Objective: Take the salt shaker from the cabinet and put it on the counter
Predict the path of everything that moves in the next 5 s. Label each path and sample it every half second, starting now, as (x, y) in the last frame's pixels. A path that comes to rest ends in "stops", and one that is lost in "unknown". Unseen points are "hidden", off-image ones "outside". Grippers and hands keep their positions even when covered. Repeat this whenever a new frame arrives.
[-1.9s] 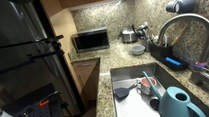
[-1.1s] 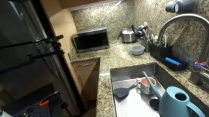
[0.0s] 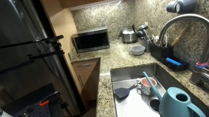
white salt shaker with black cap: hidden hidden hidden hidden hidden hidden (113, 53) (102, 55) hidden hidden hidden

